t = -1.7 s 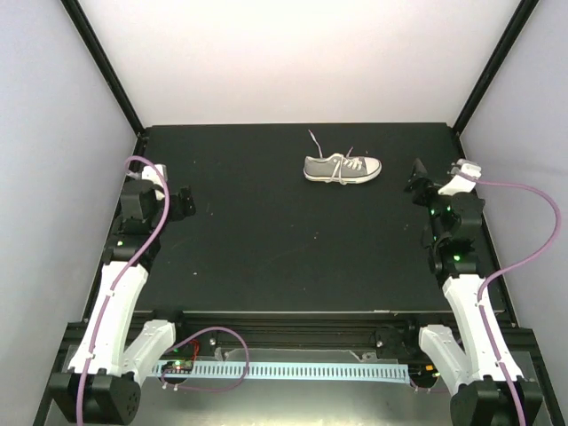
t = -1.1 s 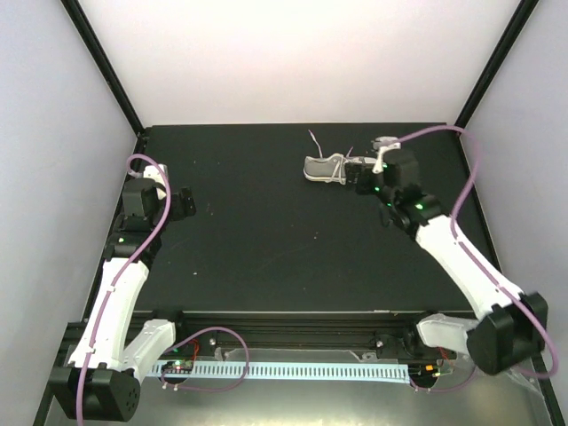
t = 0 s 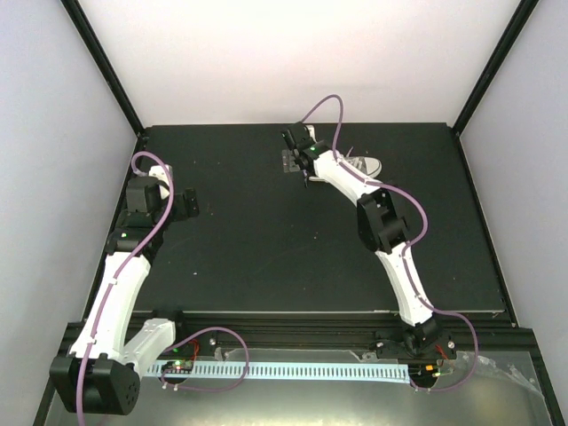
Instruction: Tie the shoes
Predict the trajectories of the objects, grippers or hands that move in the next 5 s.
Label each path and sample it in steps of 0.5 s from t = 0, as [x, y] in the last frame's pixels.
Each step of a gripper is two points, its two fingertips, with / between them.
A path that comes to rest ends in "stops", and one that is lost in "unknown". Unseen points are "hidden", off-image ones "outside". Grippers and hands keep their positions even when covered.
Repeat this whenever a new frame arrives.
grey sneaker with white laces: [342, 169] [339, 168] [329, 163] [316, 129] [346, 135] [344, 174] [306, 214] [303, 229] [302, 235] stops
left gripper: [198, 214]/[194, 193] [198, 214]/[195, 193] [199, 214]/[195, 193] [198, 214]/[195, 193] [198, 214]/[194, 193] [198, 215]/[194, 193] [197, 216]/[193, 193] [206, 216]/[204, 193] [237, 232]/[239, 213] [276, 254]/[276, 235] [295, 260]/[293, 243]
right gripper: [285, 171]/[283, 152] [291, 172]/[288, 156] [295, 163]/[292, 151] [303, 132]/[300, 123] [337, 141]/[335, 132] [336, 176]/[335, 168] [298, 217]/[297, 212] [307, 245]/[296, 227] [334, 241]/[325, 219] [350, 229]/[351, 212] [348, 228]/[349, 209]

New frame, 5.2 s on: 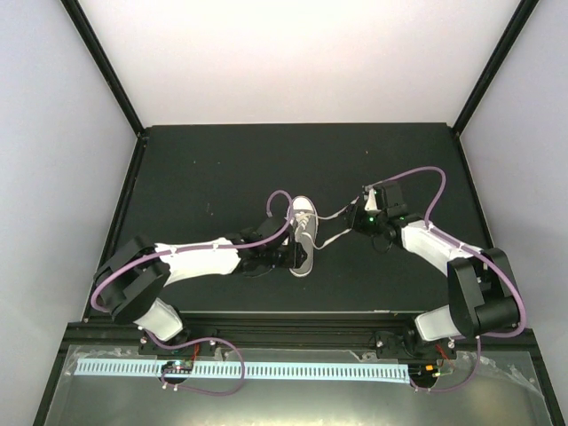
grey sneaker with white laces: [303, 235] [308, 246] [310, 264] stops
left gripper: [304, 263]/[301, 246] [303, 277]/[303, 256] [300, 295]/[300, 277] [270, 230]/[278, 211] [249, 217]/[257, 200] [242, 217]/[249, 199] [240, 218]/[247, 199] [251, 229]/[261, 211] [245, 262]/[253, 245] [248, 270]/[247, 254] [255, 267]/[256, 250]
right gripper: [347, 226]/[348, 208] [338, 222]/[336, 208] [340, 229]/[335, 216] [336, 245]/[337, 229] [330, 249]/[326, 235] [331, 249]/[324, 237] [336, 253]/[333, 241] [331, 224]/[329, 210] [271, 238]/[271, 229] [300, 236]/[300, 218] [329, 234]/[330, 216]

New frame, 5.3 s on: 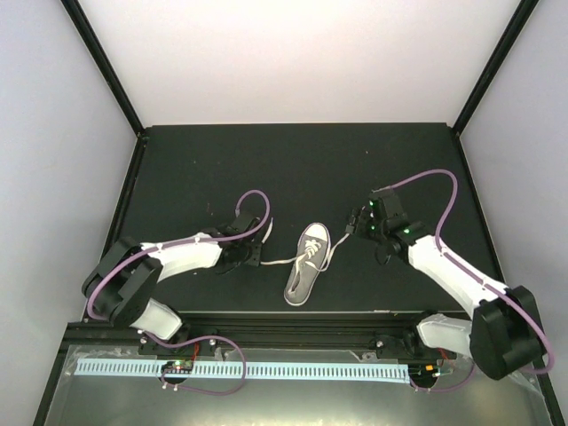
left gripper: [259, 264]/[262, 248] [261, 259]/[263, 251] [283, 232]/[283, 228] [298, 231]/[297, 227] [302, 243]/[305, 236] [304, 248]/[310, 239] [307, 251]/[313, 240] [309, 238]/[307, 229] [308, 232]/[305, 227] [304, 233]/[303, 230] [300, 236]/[299, 232]
right gripper: [348, 233]/[351, 215] [343, 234]/[345, 215] [309, 231]/[308, 221] [303, 231]/[300, 222] [309, 228]/[309, 218] [310, 227]/[312, 217] [311, 226]/[312, 217] [311, 225]/[313, 217] [318, 222]/[318, 211] [329, 229]/[330, 214] [335, 242]/[339, 226]

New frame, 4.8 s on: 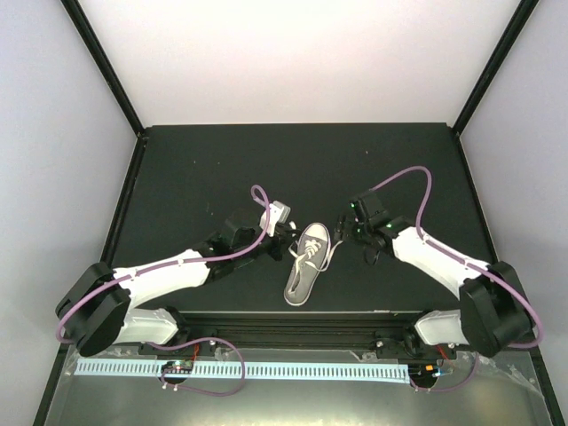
left gripper: [300, 235]/[299, 232] [301, 237]/[300, 233] [300, 240]/[299, 237] [302, 245]/[302, 241] [318, 247]/[317, 243] [326, 249]/[324, 246] [328, 247]/[326, 244] [326, 243]/[324, 240] [312, 250]/[311, 247] [309, 247]/[308, 243] [309, 245]/[308, 241]
right gripper: [335, 240]/[339, 223] [335, 245]/[338, 230] [336, 250]/[338, 239] [342, 252]/[342, 245] [341, 216]/[342, 210] [334, 212]/[335, 206] [330, 211]/[330, 205] [325, 211]/[325, 206] [307, 218]/[308, 211] [310, 226]/[310, 216] [323, 250]/[320, 243]

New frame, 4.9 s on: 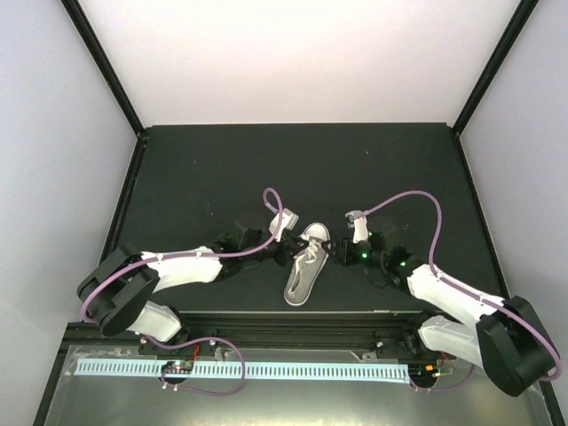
right gripper: [326, 250]/[322, 243] [310, 249]/[309, 242] [307, 249]/[307, 242] [309, 244]/[310, 237] [320, 232]/[320, 228] [312, 251]/[312, 248] [303, 270]/[303, 267] [310, 265]/[309, 260] [317, 258]/[316, 253] [312, 258]/[311, 254] [307, 257]/[307, 252]

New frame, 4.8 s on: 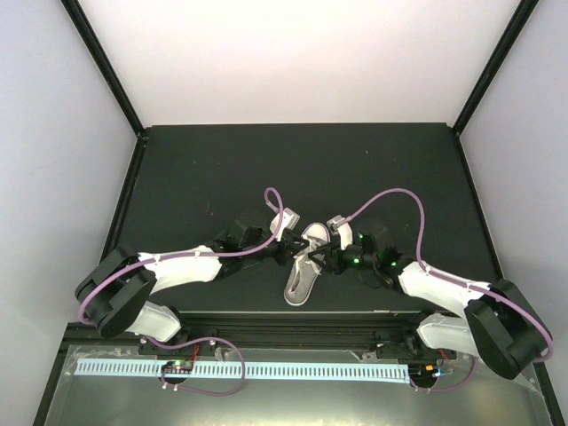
left gripper: [309, 244]/[308, 241] [309, 244]/[308, 241] [304, 249]/[304, 239] [290, 250]/[295, 240] [286, 252]/[292, 241] [298, 257]/[303, 247] [305, 260]/[308, 251] [305, 259]/[309, 251] [295, 256]/[300, 243] [277, 240]/[279, 235] [274, 258]/[278, 247]
right gripper: [309, 258]/[308, 254] [303, 256]/[307, 249] [301, 250]/[304, 244] [303, 247]/[304, 242] [306, 246]/[306, 242] [307, 245]/[308, 240] [308, 244]/[309, 240] [308, 244]/[309, 240] [306, 245]/[310, 239] [318, 246]/[313, 236] [296, 227]/[294, 215]

